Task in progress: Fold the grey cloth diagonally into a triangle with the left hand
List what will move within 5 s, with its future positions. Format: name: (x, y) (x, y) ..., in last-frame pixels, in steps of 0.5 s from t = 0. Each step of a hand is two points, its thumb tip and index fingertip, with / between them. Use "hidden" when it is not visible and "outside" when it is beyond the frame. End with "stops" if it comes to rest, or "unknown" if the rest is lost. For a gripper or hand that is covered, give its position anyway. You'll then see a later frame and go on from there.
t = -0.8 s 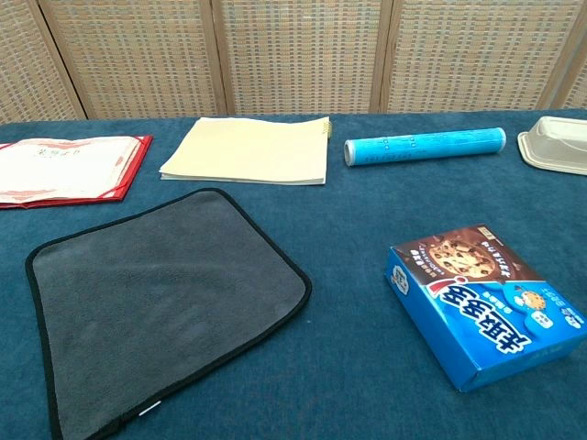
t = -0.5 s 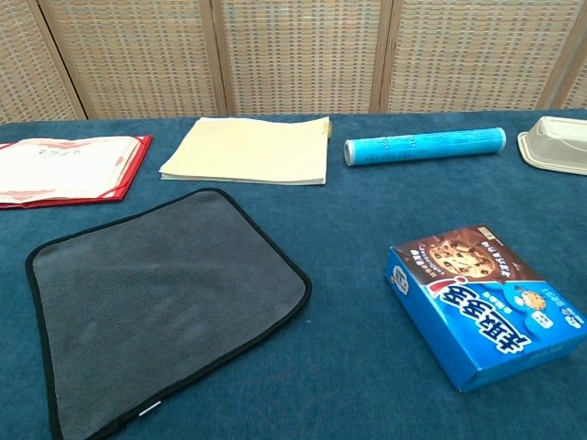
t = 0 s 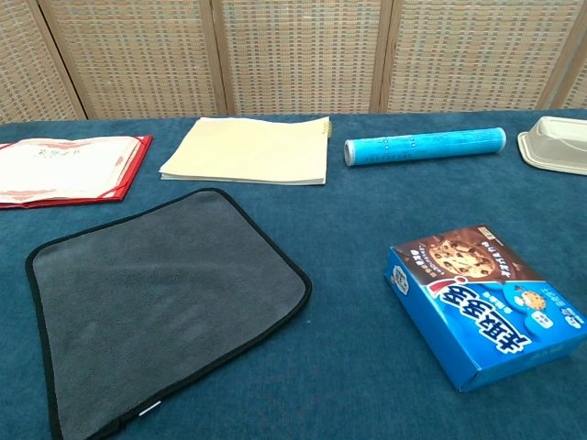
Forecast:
left five-fingered robot hand: outside outside (0, 380)/(44, 281) (4, 430)/(75, 323) (21, 438)/(100, 321) (43, 438)/(124, 320) (62, 438)/(144, 320) (76, 426)/(156, 318) (80, 413)/(141, 344) (78, 402)/(119, 366) (77, 393)/(109, 370)

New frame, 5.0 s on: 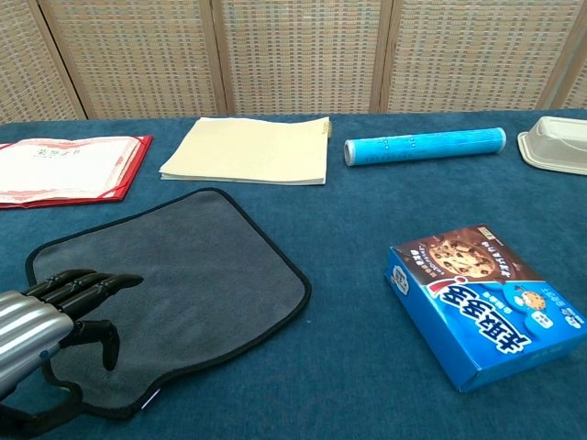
grey cloth with green underside: (153, 294) (153, 294) (163, 279) (169, 269) (172, 261) (175, 253) (178, 248) (182, 245) stops
left five-fingered robot hand: (77, 393)/(109, 370) (74, 397)/(84, 390) (103, 330)/(106, 320) (144, 268)/(142, 257) (171, 229)/(167, 220) (182, 207)/(178, 198) (194, 198)/(191, 189) (202, 189)/(199, 180) (205, 188)/(202, 180) (198, 190)/(212, 148) (195, 192)/(223, 119)

